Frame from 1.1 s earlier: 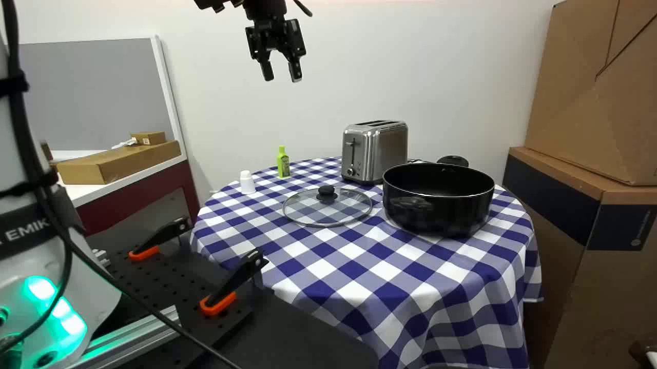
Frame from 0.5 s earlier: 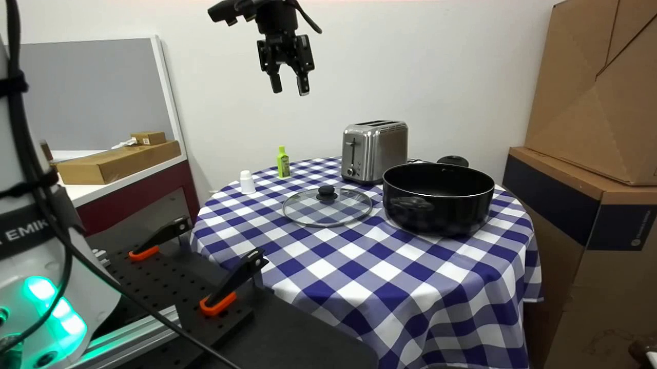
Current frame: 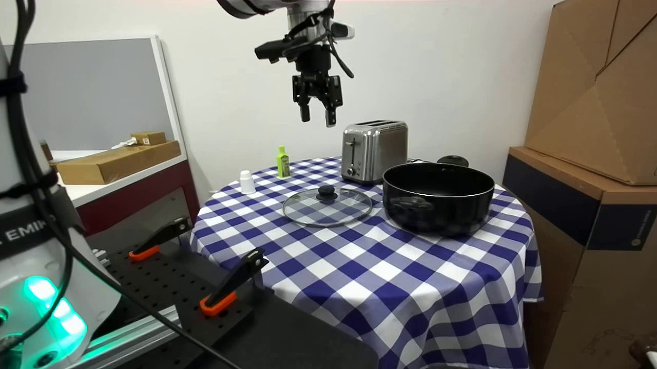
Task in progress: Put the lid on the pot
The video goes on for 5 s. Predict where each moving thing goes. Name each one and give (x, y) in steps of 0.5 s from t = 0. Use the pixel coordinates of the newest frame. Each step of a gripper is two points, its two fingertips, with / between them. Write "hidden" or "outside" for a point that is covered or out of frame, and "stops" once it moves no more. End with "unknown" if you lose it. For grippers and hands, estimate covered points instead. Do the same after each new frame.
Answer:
glass lid with black knob: (327, 206) (327, 206) (327, 206) (327, 206) (324, 206) (322, 206) (322, 205) (320, 204) (312, 176) (330, 136) (373, 130)
gripper: (331, 127)/(308, 122) (338, 156)/(317, 150) (335, 180)/(316, 175) (340, 191)/(322, 186) (334, 192)/(326, 190) (334, 194)/(320, 191) (329, 191)/(317, 189) (327, 190)/(317, 188) (321, 163)/(310, 162) (335, 112)/(322, 113) (384, 106)/(370, 107)

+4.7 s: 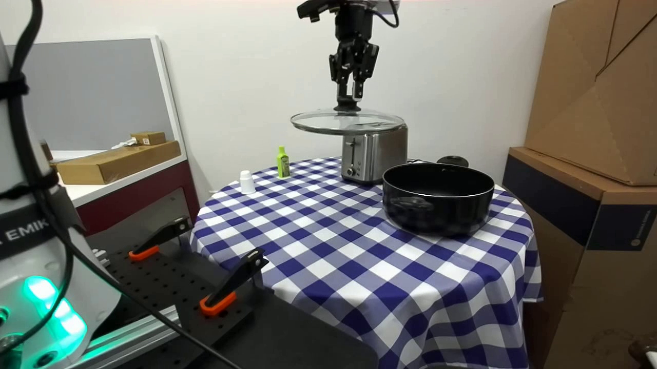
glass lid with black knob: (347, 121) (395, 137) (414, 148) (431, 158) (439, 168) (439, 174) (441, 176) (441, 176) (434, 178) (428, 179) (426, 179)
gripper: (356, 102)/(343, 103) (406, 116)/(391, 117) (431, 132)/(417, 131) (445, 140)/(431, 138) (447, 154)/(433, 152) (447, 158)/(433, 156) (449, 160)/(436, 158) (449, 160)/(436, 158) (442, 162)/(429, 160) (433, 163)/(420, 161) (436, 161)/(417, 158)

